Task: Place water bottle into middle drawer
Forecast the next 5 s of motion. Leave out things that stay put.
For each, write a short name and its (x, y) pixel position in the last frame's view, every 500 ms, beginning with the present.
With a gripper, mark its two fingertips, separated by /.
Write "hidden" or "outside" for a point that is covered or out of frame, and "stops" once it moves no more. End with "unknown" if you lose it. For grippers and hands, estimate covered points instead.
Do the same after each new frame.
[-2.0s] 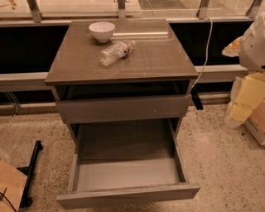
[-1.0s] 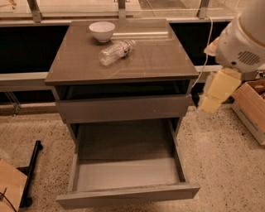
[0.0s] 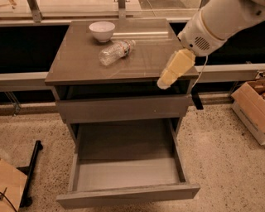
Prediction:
robot gripper with yellow fingers: (161, 86)/(178, 39) (151, 71)/(165, 29) (147, 62)/(162, 20) (138, 64)/(153, 26) (129, 64)/(144, 30) (121, 63)/(135, 34) (112, 63)/(125, 37) (107, 62)/(118, 39) (108, 65)/(114, 41) (110, 67)/(113, 43) (109, 66)/(112, 45)

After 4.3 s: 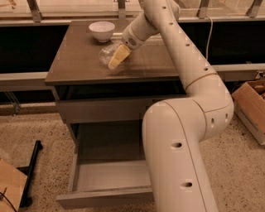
clear plastic water bottle: (116, 51) (116, 52) (116, 52) (117, 52) (119, 50) (123, 45) (125, 40) (126, 39) (125, 35) (121, 47) (121, 84)
robot gripper with yellow fingers: (111, 68)/(113, 43) (110, 67)/(112, 44) (109, 66)/(112, 45) (109, 64)/(113, 46) (111, 61)/(115, 43) (114, 56)/(118, 38) (116, 51)/(121, 33) (117, 48)/(123, 31) (116, 43)/(123, 26) (110, 55)/(119, 36) (110, 92)/(120, 73)

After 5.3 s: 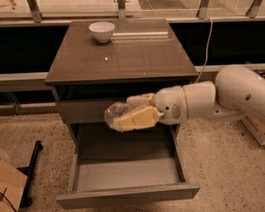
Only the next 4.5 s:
clear plastic water bottle: (123, 117) (127, 122) (132, 127) (133, 121) (131, 128) (131, 144) (135, 152) (139, 156) (142, 160) (144, 162)
robot gripper with yellow fingers: (113, 125)/(121, 106) (119, 129)/(126, 113) (125, 132)/(131, 119) (127, 124)/(132, 114) (125, 130)/(130, 122) (124, 144)/(129, 137) (127, 152)/(132, 145) (130, 158)/(134, 150) (130, 161)/(135, 153) (130, 162)/(135, 155)

